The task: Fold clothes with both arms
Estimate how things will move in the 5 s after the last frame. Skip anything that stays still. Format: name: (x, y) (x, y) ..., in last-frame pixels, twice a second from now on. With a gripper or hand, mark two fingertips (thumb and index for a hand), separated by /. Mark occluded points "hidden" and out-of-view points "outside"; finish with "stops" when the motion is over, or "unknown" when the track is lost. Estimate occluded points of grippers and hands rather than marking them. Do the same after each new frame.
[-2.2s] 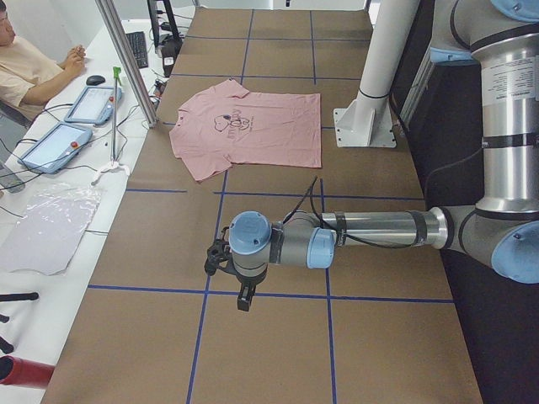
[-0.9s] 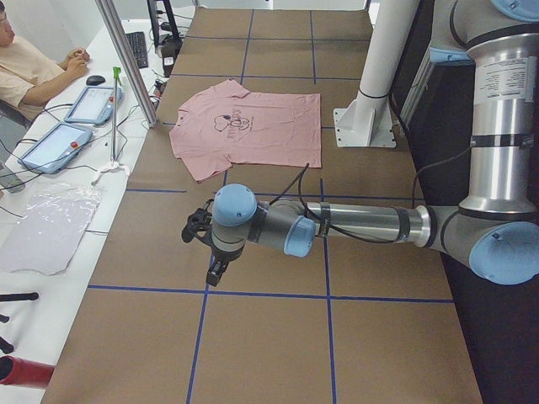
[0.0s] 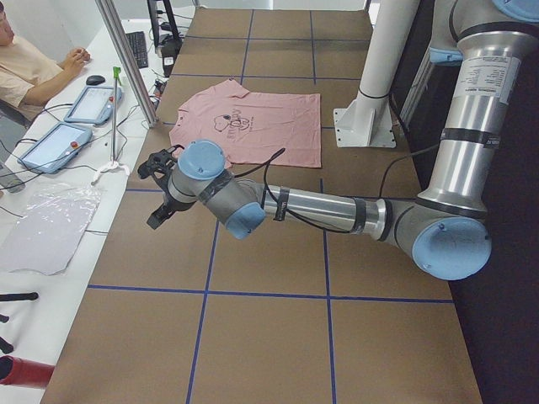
robot's left gripper: (157, 222)/(181, 202) (168, 206)/(191, 190) (175, 201)/(197, 186) stops
robot's right gripper: (244, 3)/outside (231, 13)/(230, 8) (223, 48)/(224, 39) (227, 64)/(228, 56) (230, 77)/(231, 71) (231, 80)/(232, 74) (231, 82)/(232, 77) (230, 82)/(231, 78) (230, 83)/(231, 79) (231, 84)/(232, 80) (228, 82)/(228, 82)

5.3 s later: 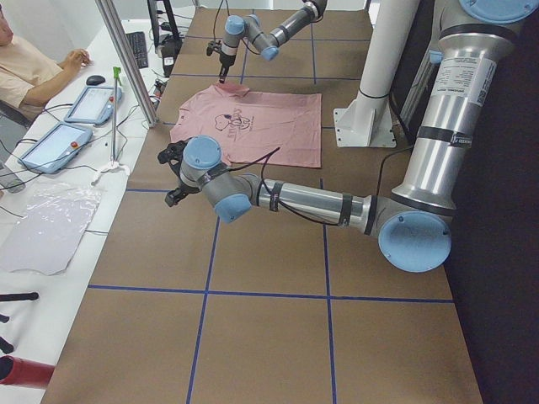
robot's left gripper: (175, 202)/(198, 186) (175, 202)/(198, 186) (175, 201)/(198, 185) (175, 198)/(198, 182) (181, 183)/(199, 168) (193, 175)/(202, 162) (192, 179)/(197, 169) (193, 182)/(196, 174) (193, 182)/(197, 174) (198, 177)/(199, 174) (197, 168)/(197, 168)
robot's right gripper: (224, 83)/(224, 83) (221, 96)/(221, 96) (220, 101)/(221, 101) (216, 99)/(220, 90) (218, 72)/(221, 62) (235, 50)/(234, 42) (240, 47)/(239, 39) stops

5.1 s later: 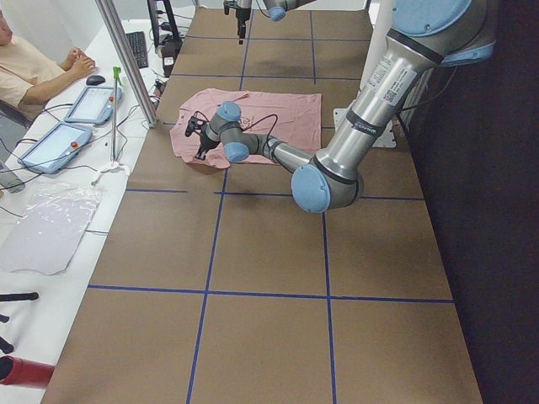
robot's left gripper: (197, 162)/(197, 162) (207, 137)/(207, 137) (209, 138)/(209, 138) (211, 131)/(214, 125) (231, 124)/(237, 109) (263, 126)/(269, 110) (290, 140)/(293, 123) (307, 158)/(307, 148) (315, 168)/(315, 159) (318, 169)/(318, 162) (318, 165)/(318, 165)
robot's right gripper: (241, 47)/(239, 38) (241, 47)/(239, 38) (240, 47)/(239, 39) (240, 46)/(239, 38) (249, 51)/(249, 45) (282, 69)/(284, 62) (308, 81)/(311, 75) (314, 84)/(317, 78) stops

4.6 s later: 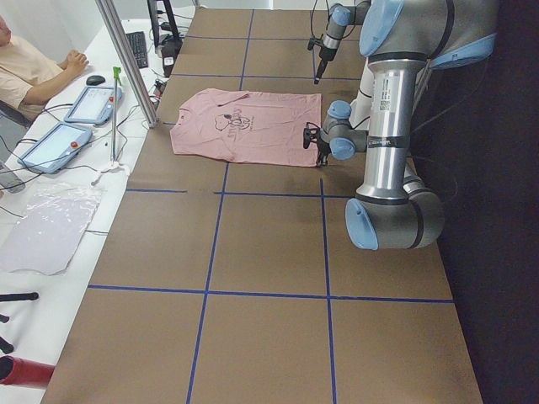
robot's right gripper: (316, 85)/(318, 79) (318, 86)/(320, 80) (321, 90)/(324, 86) (321, 95)/(323, 93) (320, 97)/(322, 94) (319, 98)/(322, 95) (318, 98)/(320, 95) stops

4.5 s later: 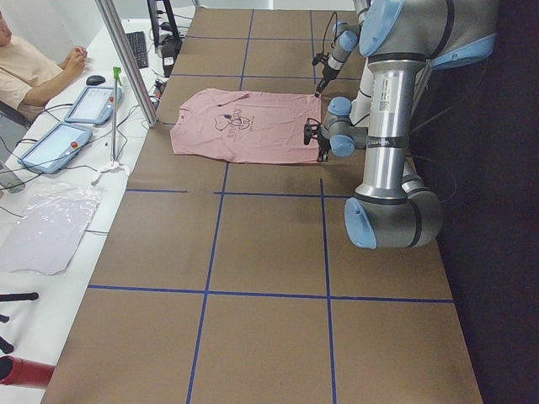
pink Snoopy T-shirt: (248, 127) (248, 127) (255, 125) (264, 121) (270, 119) (262, 122) (254, 125) (247, 127) stops
robot's left gripper: (319, 161)/(319, 161) (319, 160)/(319, 160) (320, 152)/(320, 151) (334, 114)/(334, 114) (326, 99)/(326, 99) (280, 110)/(280, 110) (245, 123)/(245, 123) (215, 143)/(215, 143) (207, 154)/(211, 147) (214, 148)/(223, 134) (250, 155)/(257, 139)
robot's right gripper: (316, 98)/(318, 96) (317, 98)/(318, 97) (316, 94)/(316, 94) (325, 63)/(326, 63) (326, 50)/(326, 50) (292, 56)/(292, 55) (256, 64)/(256, 64) (229, 79)/(229, 79) (219, 91)/(222, 85) (222, 83)/(226, 74) (226, 75)/(229, 66)

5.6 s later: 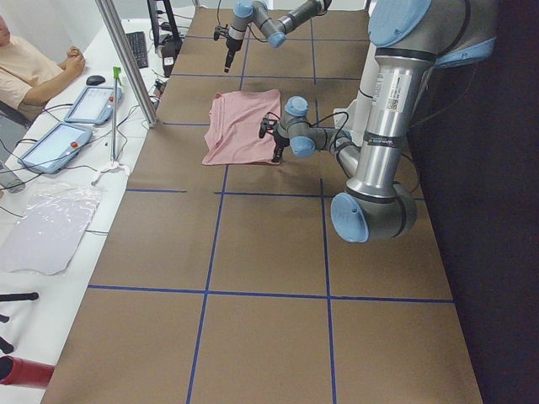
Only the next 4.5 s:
pink Snoopy T-shirt: (243, 128) (243, 128) (243, 128) (241, 130) (231, 136) (223, 143) (218, 145) (214, 148) stops
hand on the right: (74, 56)/(82, 56) (72, 55)/(80, 56) (70, 55)/(79, 56) (67, 55)/(76, 55) (62, 57)/(70, 54) (58, 58)/(64, 53) (60, 57)/(67, 54) (62, 56)/(71, 54) (64, 55)/(73, 54) (66, 55)/(75, 54)
robot's left gripper: (272, 161)/(275, 150) (276, 163)/(278, 154) (277, 161)/(278, 159) (276, 161)/(276, 161) (244, 172)/(244, 171) (187, 177)/(187, 177) (162, 176)/(162, 175) (163, 177)/(174, 167) (165, 177)/(178, 164) (166, 178)/(179, 165)
robot's right gripper: (227, 74)/(230, 65) (227, 74)/(230, 65) (227, 74)/(230, 65) (227, 74)/(230, 65) (227, 74)/(230, 65) (227, 74)/(230, 65) (227, 75)/(230, 66) (226, 86)/(230, 78) (219, 110)/(225, 103) (221, 120)/(226, 114)

